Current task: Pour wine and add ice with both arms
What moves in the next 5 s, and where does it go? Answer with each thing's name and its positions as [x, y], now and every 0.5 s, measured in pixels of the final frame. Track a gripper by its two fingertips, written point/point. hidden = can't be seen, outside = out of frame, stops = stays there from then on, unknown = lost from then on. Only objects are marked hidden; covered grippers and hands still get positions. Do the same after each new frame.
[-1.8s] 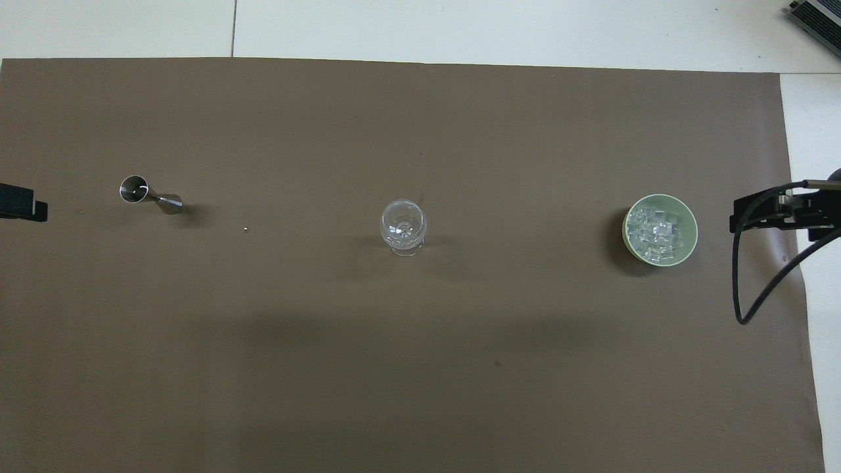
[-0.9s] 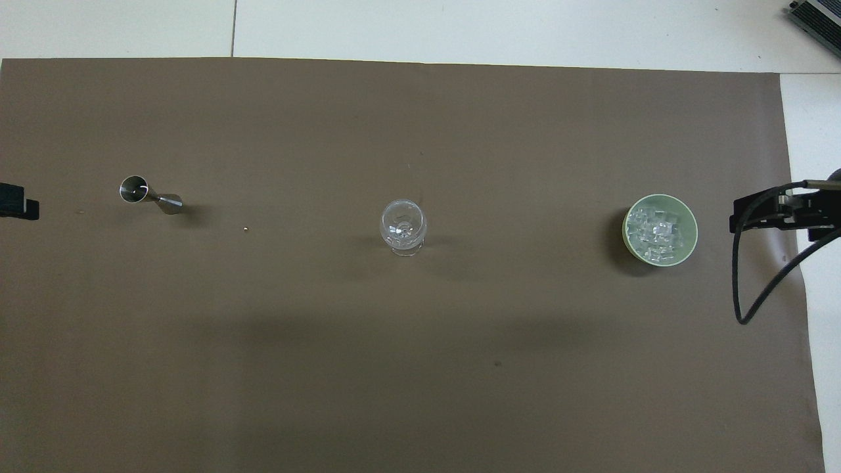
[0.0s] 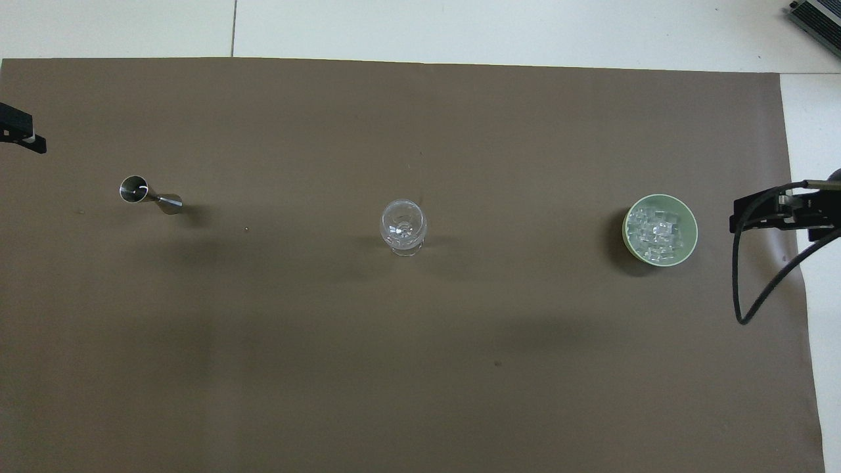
robot's left gripper: [39, 146]/outside [39, 126]/[8, 172] [71, 122]/[65, 177] [83, 128]/[95, 178] [99, 149]/[118, 192] [109, 169]/[132, 209] [118, 187]/[147, 220] [130, 186]/[163, 217] [129, 179]/[164, 207] [131, 179]/[164, 205] [136, 179]/[161, 198]

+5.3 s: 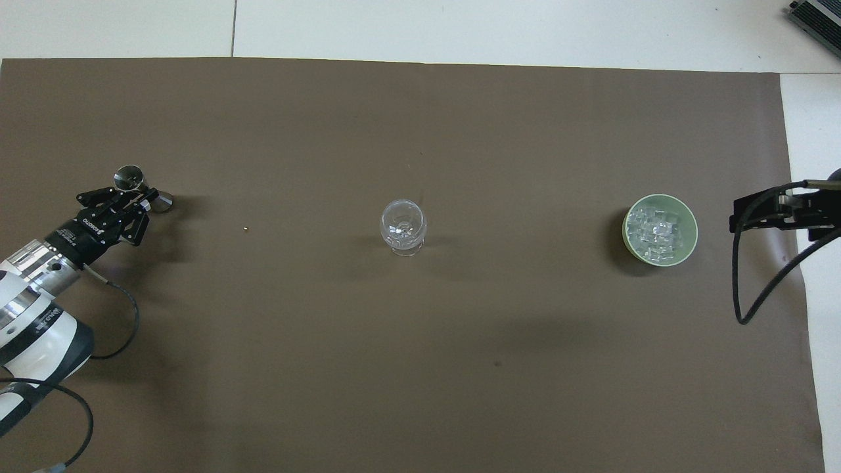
steel jigger: [142, 188] [135, 182] [117, 171] [94, 159] [158, 153] [259, 162] [326, 176] [355, 192] [357, 203] [353, 211] [349, 201]
robot's left gripper: [145, 183]/[154, 189] [142, 180]/[151, 186] [117, 160]/[127, 168] [96, 149]/[106, 159] [167, 145]/[176, 155] [271, 156]/[281, 167] [322, 171]/[332, 181] [345, 181]/[354, 192] [347, 188]/[353, 200] [347, 198]/[351, 209] [340, 187]/[344, 198]

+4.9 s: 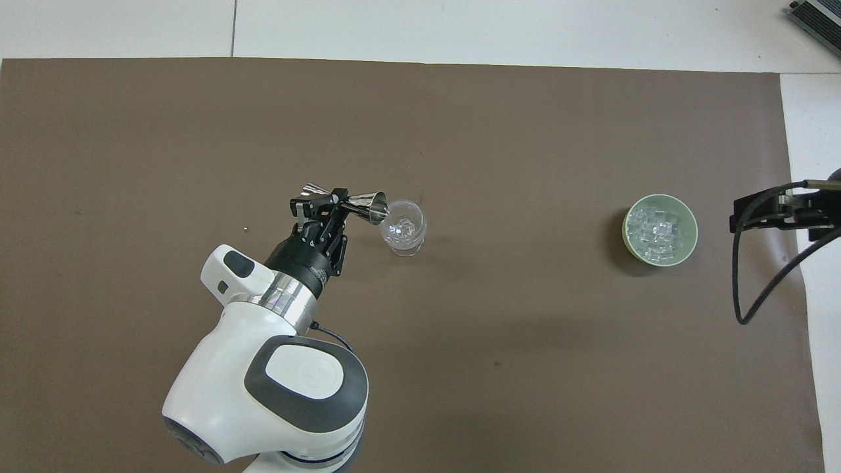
steel jigger: [347, 202] [353, 199] [360, 204] [366, 204] [367, 204] [362, 195] [354, 190] [327, 171] [263, 146] [188, 123] [144, 117]
robot's left gripper: [341, 189]/[345, 200] [347, 184]/[350, 194] [359, 189]/[359, 199] [364, 188]/[362, 198] [368, 189]/[365, 198] [367, 182]/[363, 191] [353, 178]/[353, 189] [318, 156]/[324, 168] [250, 135]/[261, 145] [183, 121]/[196, 128] [144, 112]/[156, 117]
robot's right gripper: [810, 232]/[736, 224] [810, 232]/[736, 224] [810, 232]/[736, 224] [810, 232]/[736, 224] [810, 232]/[736, 224] [810, 232]/[736, 224] [810, 232]/[736, 224] [810, 232]/[736, 224] [813, 232]/[740, 224] [771, 213]/[706, 212] [728, 218]/[671, 220]

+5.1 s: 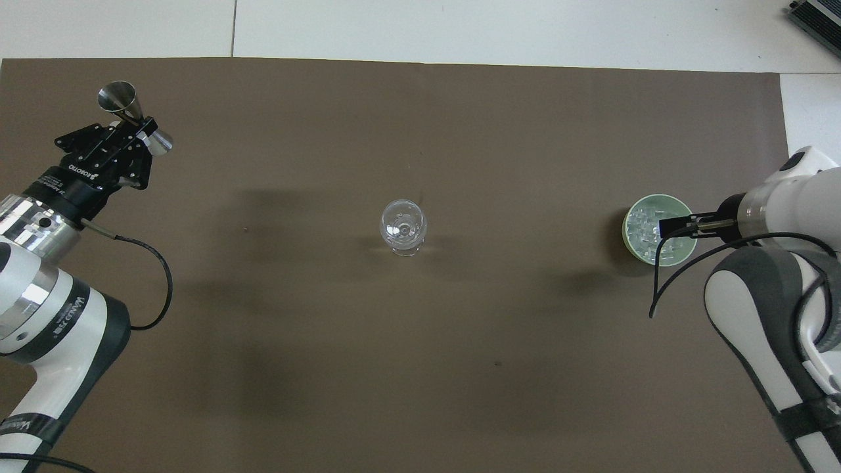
steel jigger: [131, 116] [121, 126] [134, 152] [139, 160] [144, 162] [154, 164] [162, 167] [163, 172] stops
robot's left gripper: [137, 113]/[149, 118] [126, 125]/[137, 130] [138, 149]/[147, 154] [144, 158]/[153, 163] [148, 158]/[158, 162] [158, 160]/[167, 164] [167, 164]/[176, 168] [165, 166]/[175, 171] [151, 172]/[182, 185] [136, 186]/[177, 201] [90, 180]/[143, 200]
robot's right gripper: [720, 224]/[665, 228] [699, 224]/[650, 232] [685, 226]/[643, 233] [676, 227]/[645, 232] [668, 228]/[651, 231] [672, 223]/[657, 225] [685, 210]/[668, 211] [606, 197]/[587, 195] [478, 200]/[460, 196] [425, 197]/[408, 191] [411, 208]/[393, 203]

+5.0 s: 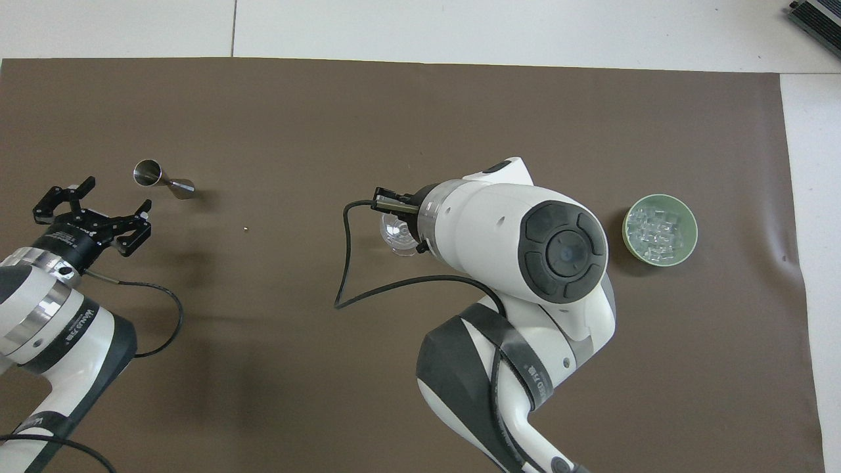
robot's left gripper: [91, 180]/[144, 200] [21, 166]/[87, 188] outside/[73, 167] outside/[64, 162] outside/[30, 144] outside/[8, 124] [20, 93]/[6, 147] [38, 151]/outside [41, 201]/outside [42, 214]/outside [67, 225]/outside
robot's right gripper: [411, 208]/[393, 202] [411, 219]/[394, 214] [415, 220]/[390, 213] [422, 216]/[384, 206] [514, 176]/[461, 155] [635, 179]/[575, 164] [729, 198]/[662, 187] [810, 214]/[740, 203] [806, 223]/[737, 214] [816, 238]/[743, 231] [816, 229]/[743, 222]

